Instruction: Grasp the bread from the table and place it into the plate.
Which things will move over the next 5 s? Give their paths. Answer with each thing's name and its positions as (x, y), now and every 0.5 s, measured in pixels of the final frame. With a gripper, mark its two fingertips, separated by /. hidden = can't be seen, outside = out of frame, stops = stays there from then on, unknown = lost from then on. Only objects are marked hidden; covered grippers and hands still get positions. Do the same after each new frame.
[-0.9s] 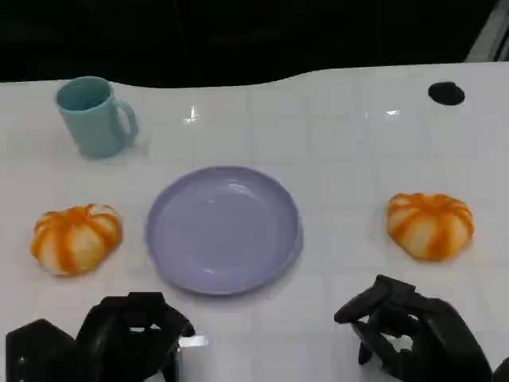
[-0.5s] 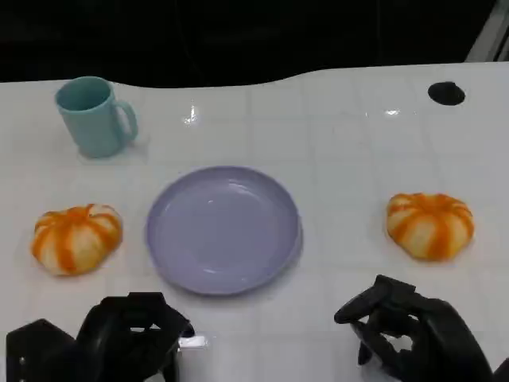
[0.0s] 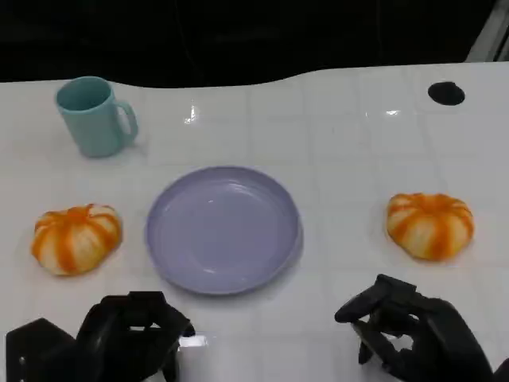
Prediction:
orange striped bread bun: (430, 226) (430, 226) (430, 226) (430, 225) (429, 224) (428, 218) (428, 211) (432, 214) (436, 216) (425, 209) (373, 207)
right gripper: (353, 323)/(336, 318) (360, 310)/(339, 283) (393, 281)/(378, 222) (414, 267)/(401, 189) (416, 275)/(400, 199) (414, 272)/(400, 198) (413, 254)/(401, 190) (414, 246)/(402, 199) (413, 249)/(405, 213) (401, 244)/(396, 214) (350, 242)/(344, 213)

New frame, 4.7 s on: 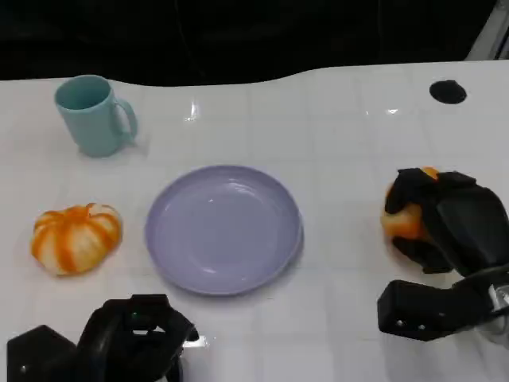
orange striped bread bun: (418, 205) (343, 208) (268, 210) (235, 217) (229, 228) (224, 239) stops
left gripper: (175, 380)/(196, 337) (178, 380)/(199, 338) (180, 380)/(202, 339) (182, 380)/(204, 340) (183, 380)/(206, 341) (185, 380)/(207, 342) (185, 380)/(208, 341) (185, 380)/(209, 340) (184, 380)/(207, 345) (183, 380)/(206, 346) (180, 380)/(202, 343)
right gripper: (393, 240)/(388, 211) (322, 243)/(314, 214) (251, 246)/(240, 218) (220, 248)/(204, 211) (215, 251)/(194, 197) (210, 254)/(183, 184) (244, 273)/(220, 205) (309, 281)/(286, 255) (357, 309)/(344, 307) (365, 331)/(352, 328) (362, 332)/(349, 327)

